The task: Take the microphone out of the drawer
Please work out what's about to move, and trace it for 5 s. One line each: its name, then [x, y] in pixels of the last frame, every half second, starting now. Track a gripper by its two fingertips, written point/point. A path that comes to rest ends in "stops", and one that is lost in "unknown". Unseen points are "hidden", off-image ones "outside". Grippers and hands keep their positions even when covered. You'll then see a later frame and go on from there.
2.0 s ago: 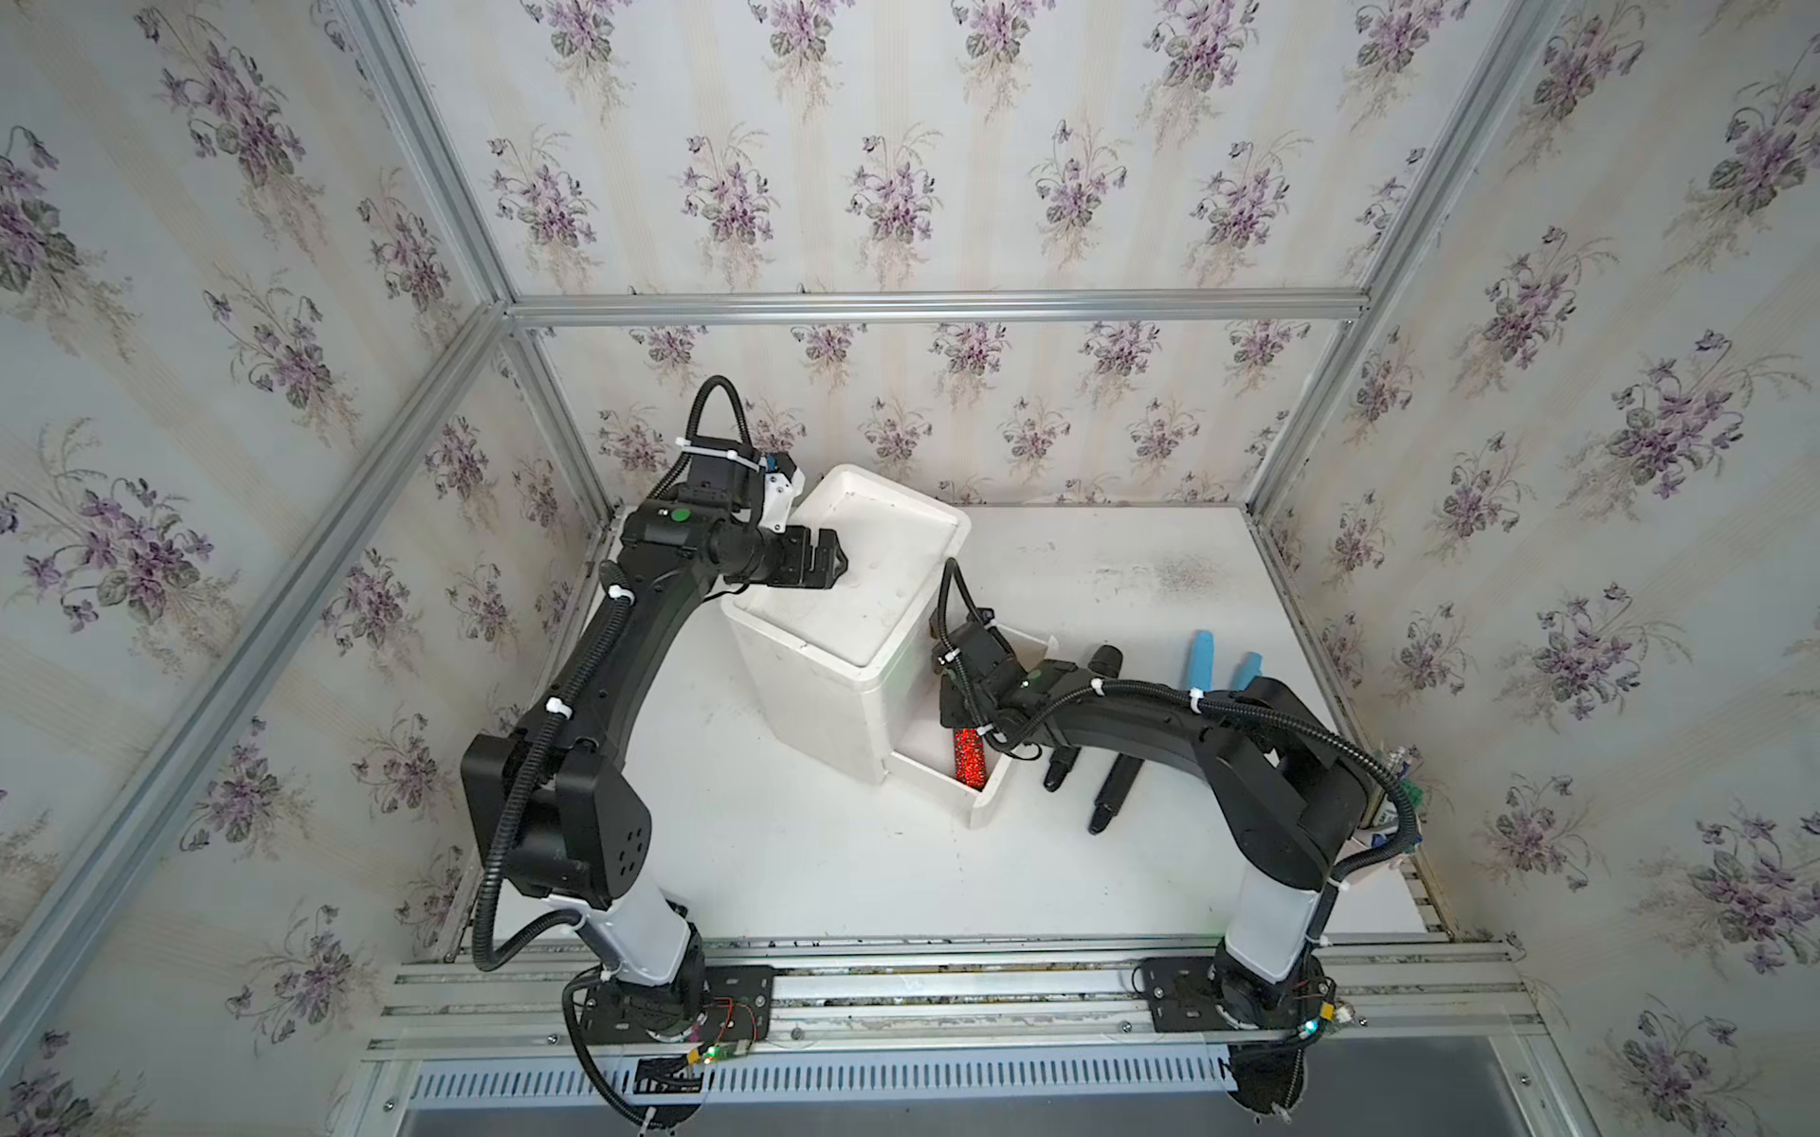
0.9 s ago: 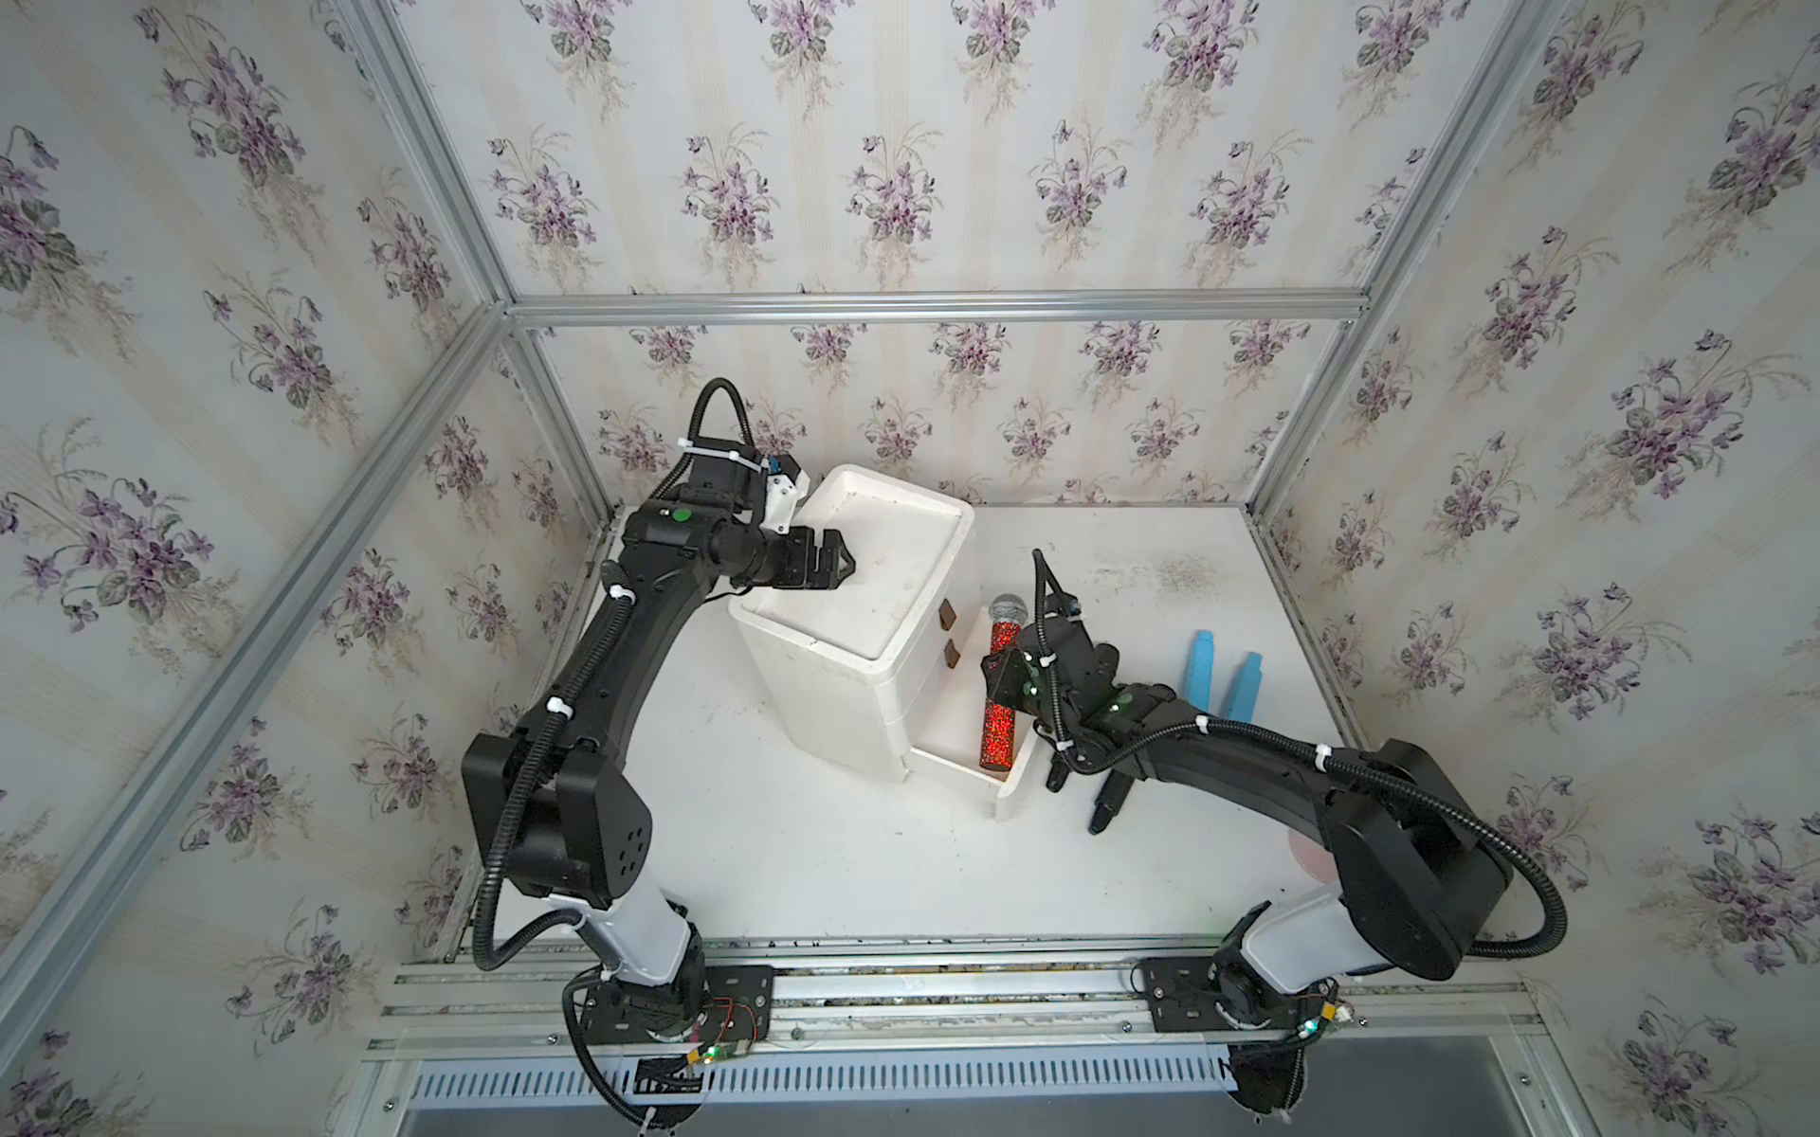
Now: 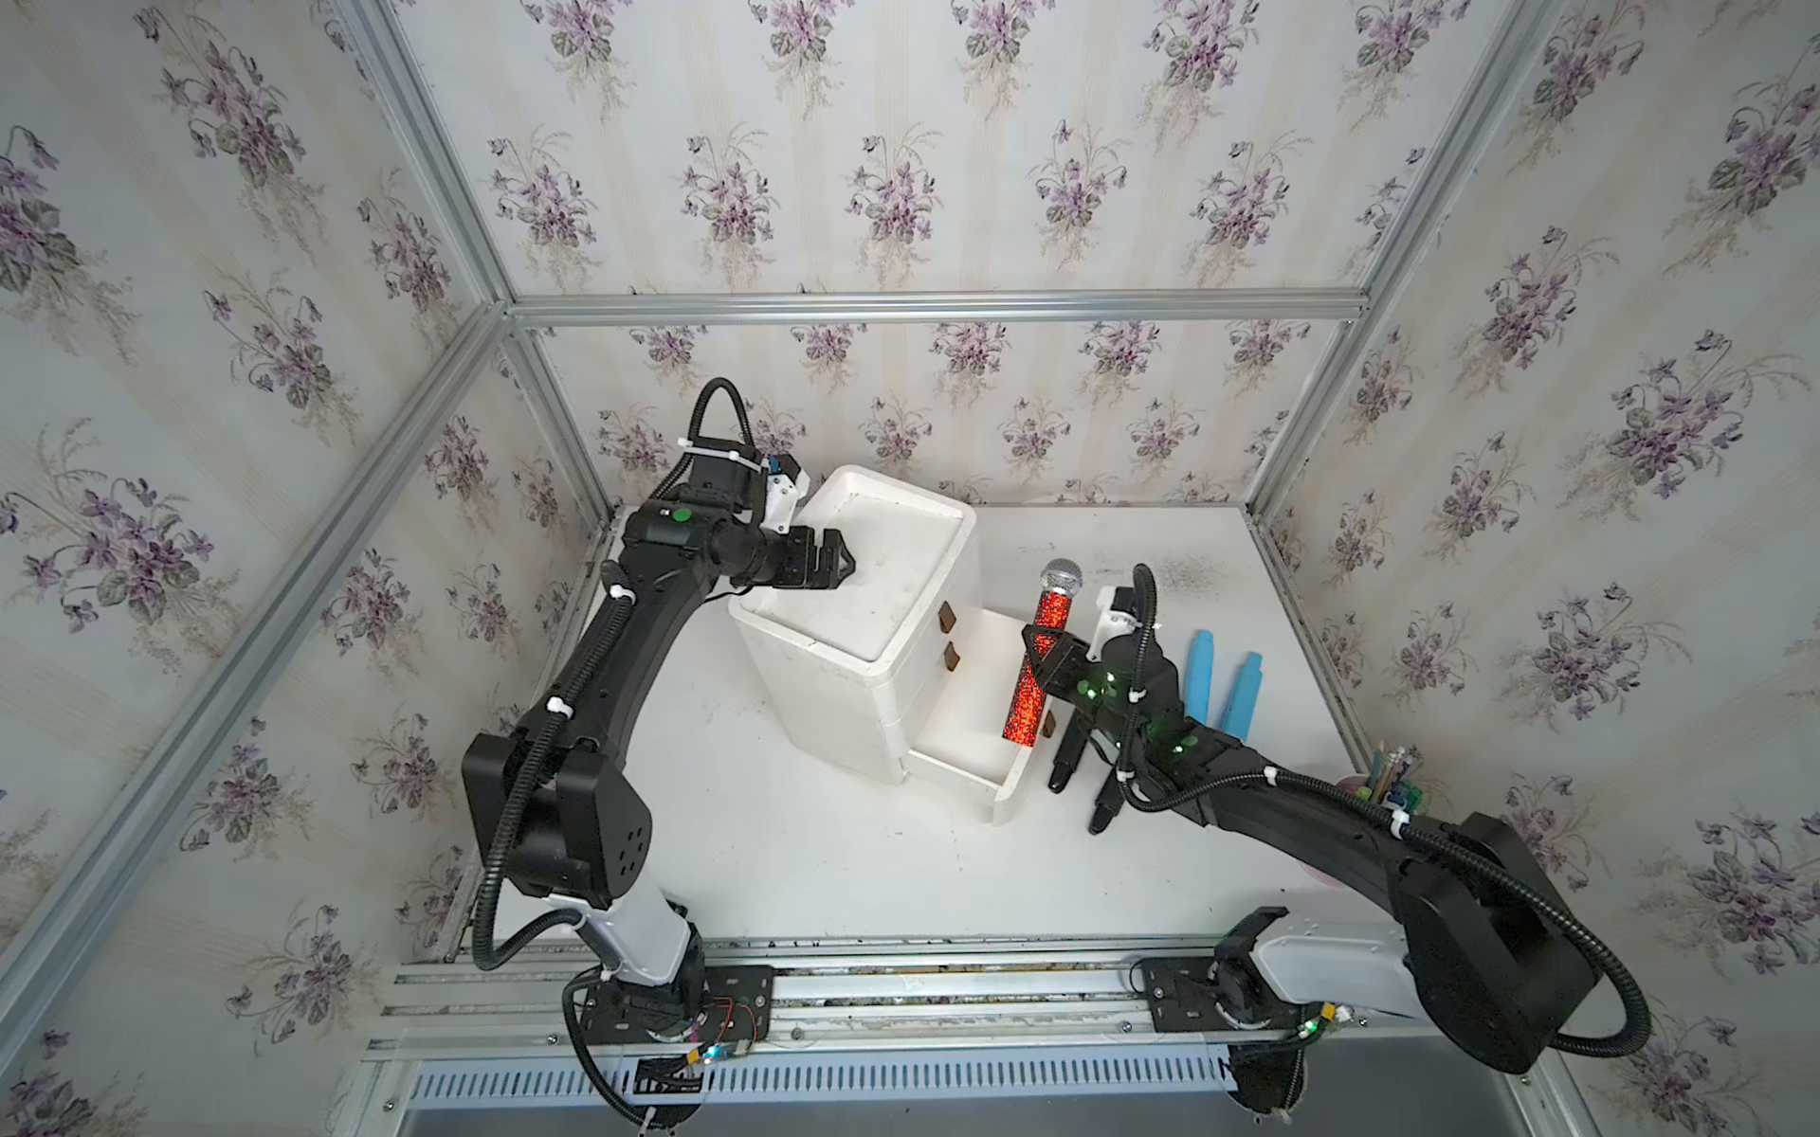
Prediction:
red glitter microphone: [1041, 651] [1081, 675] [1089, 705] [1055, 725] [1029, 699] [1089, 696] [1117, 710] [1113, 698] stops
black microphone: [1081, 716] [1070, 712] [1066, 711] [1066, 711] [1066, 711] [1061, 708] [1056, 704] stops
robot's right gripper: [1029, 630]/[1046, 638] [1081, 636]/[1098, 646] [1074, 683]/[1092, 693] [1042, 703]/[1059, 712] [1016, 678]/[1032, 687] [1077, 674]/[1093, 686] [1110, 691]/[1127, 706] [1103, 674]/[1121, 687] [1103, 673]/[1130, 692] [1095, 637]/[1145, 665] [1058, 667]/[1121, 684]

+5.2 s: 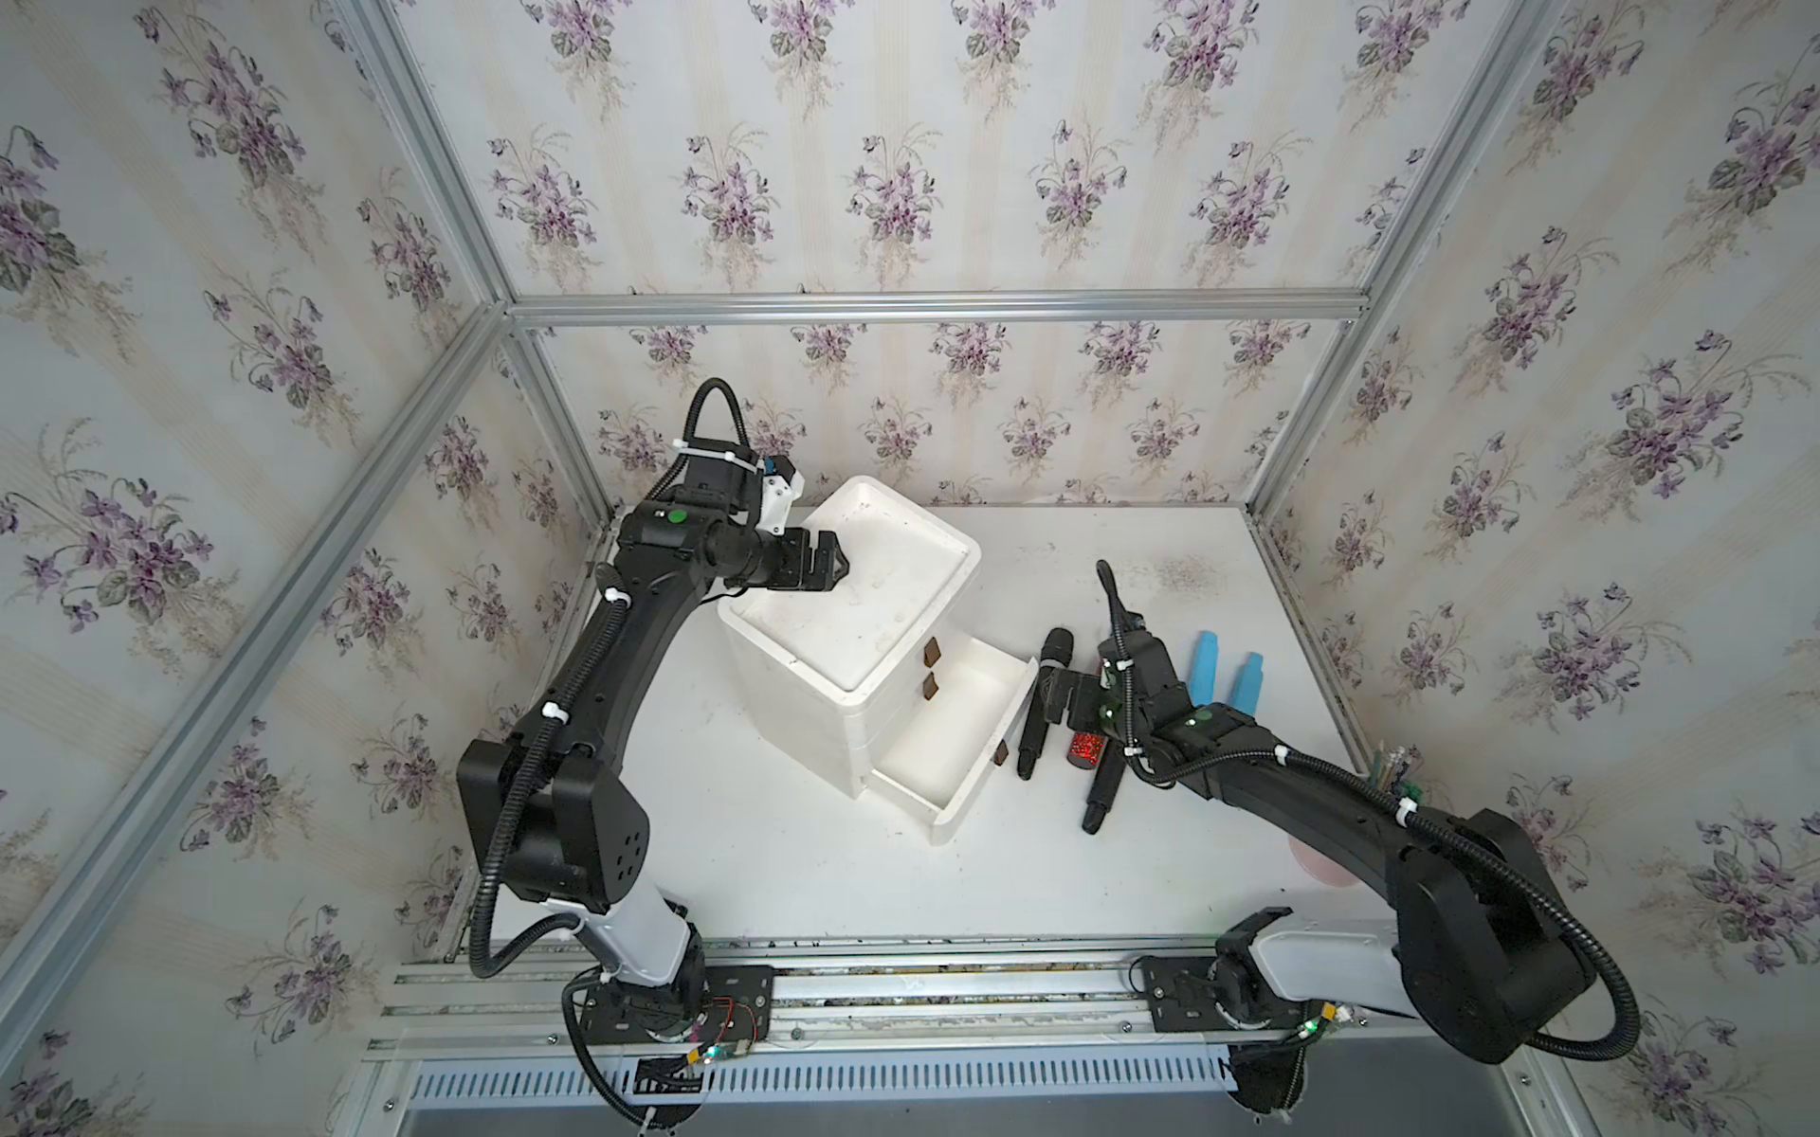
white drawer cabinet: [850, 628] [850, 628] [850, 628] [850, 629] [847, 631] [850, 632] [876, 634] [901, 637] [925, 646] stops
white drawer: [944, 728] [928, 720] [912, 711] [894, 703] [874, 692] [869, 688] [891, 689] [913, 691] [930, 703] stops
robot's left gripper: [780, 568]/[845, 568] [780, 568]/[845, 568] [780, 568]/[845, 568] [781, 568]/[846, 568] [781, 568]/[846, 568] [780, 569]/[845, 568] [785, 570]/[850, 570] [840, 569]/[904, 576] [864, 572]/[928, 580] [849, 568]/[915, 573] [739, 530]/[811, 523]
robot's right gripper: [1047, 686]/[1111, 699] [1010, 735]/[1077, 738] [980, 731]/[1046, 730] [953, 719]/[1017, 718] [935, 709]/[997, 709] [928, 708]/[989, 709] [987, 679]/[1050, 685] [1087, 641]/[1152, 654] [1104, 635]/[1169, 644] [1130, 627]/[1200, 632] [1133, 629]/[1202, 630]

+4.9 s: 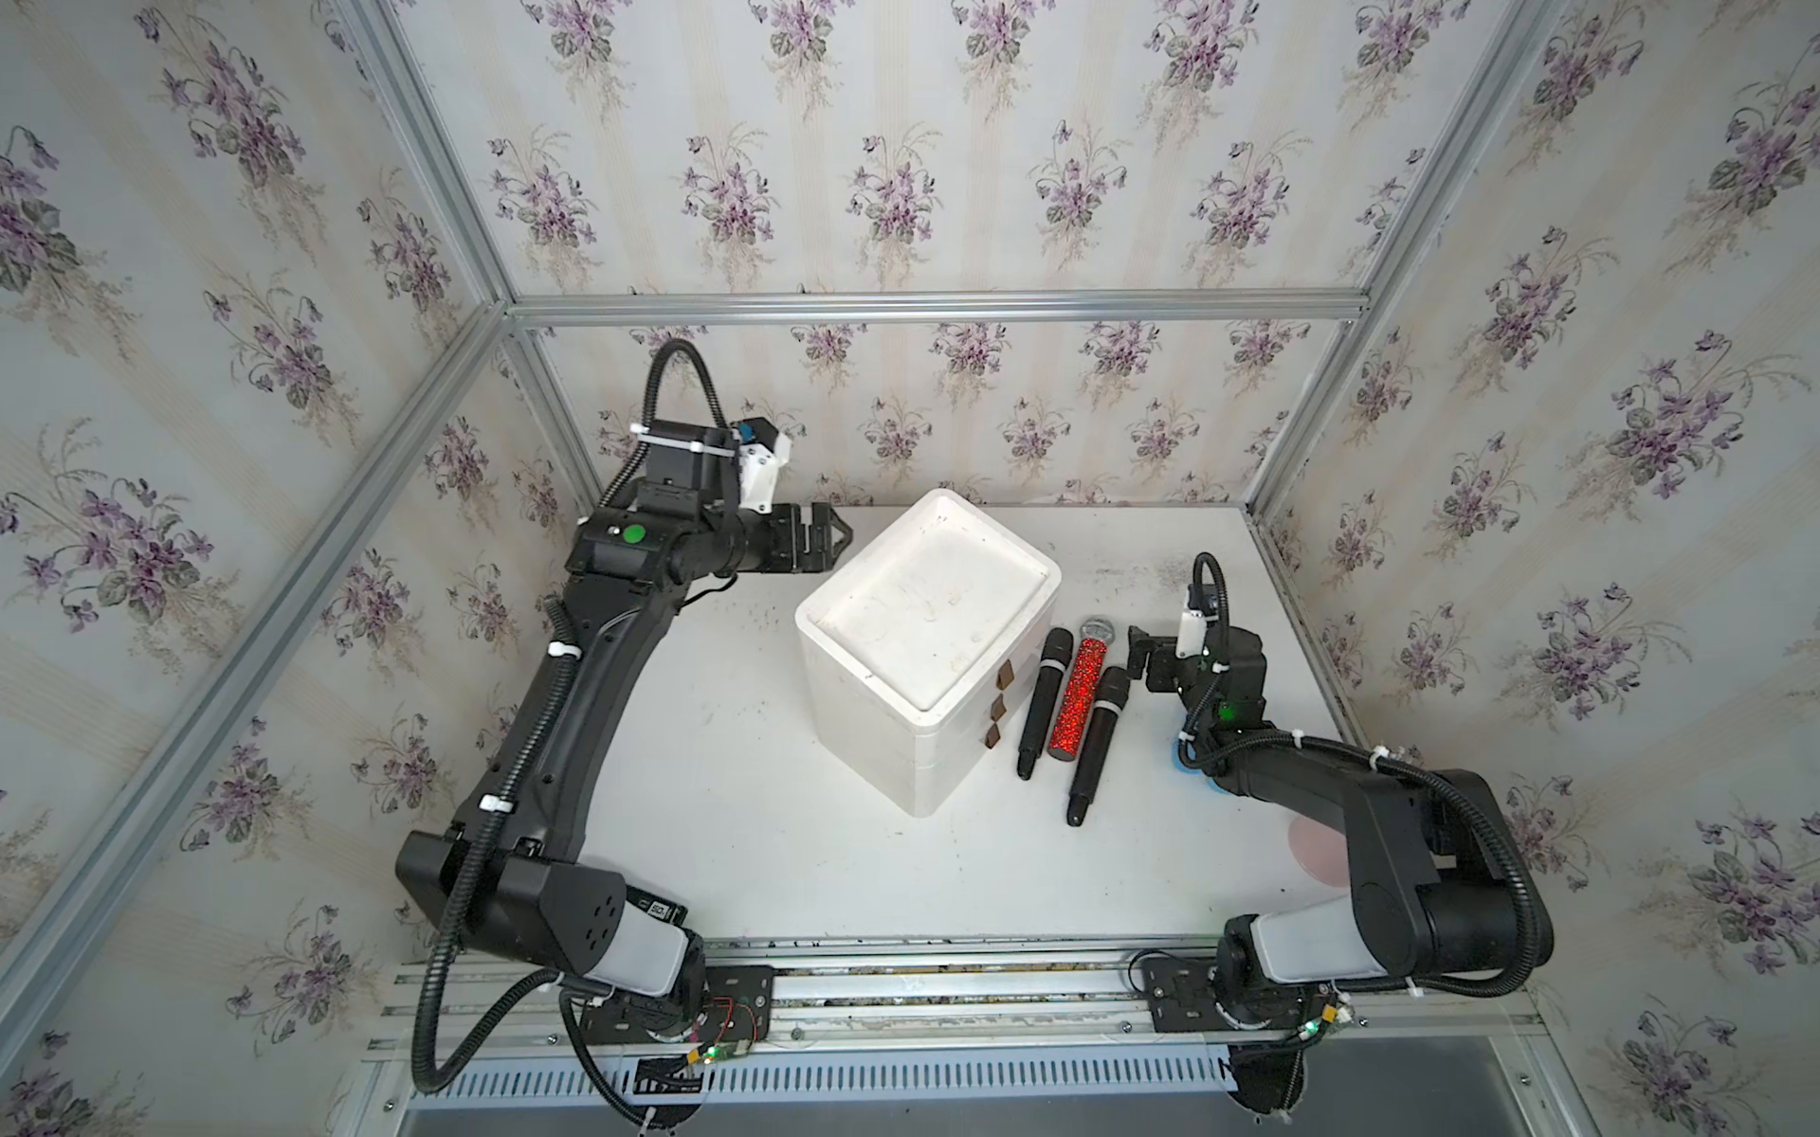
robot's left gripper: [780, 535]/[849, 533] [613, 567]/[693, 541] [626, 645]/[700, 623] [663, 678]/[734, 663] [670, 663]/[741, 651] [704, 663]/[773, 665] stops

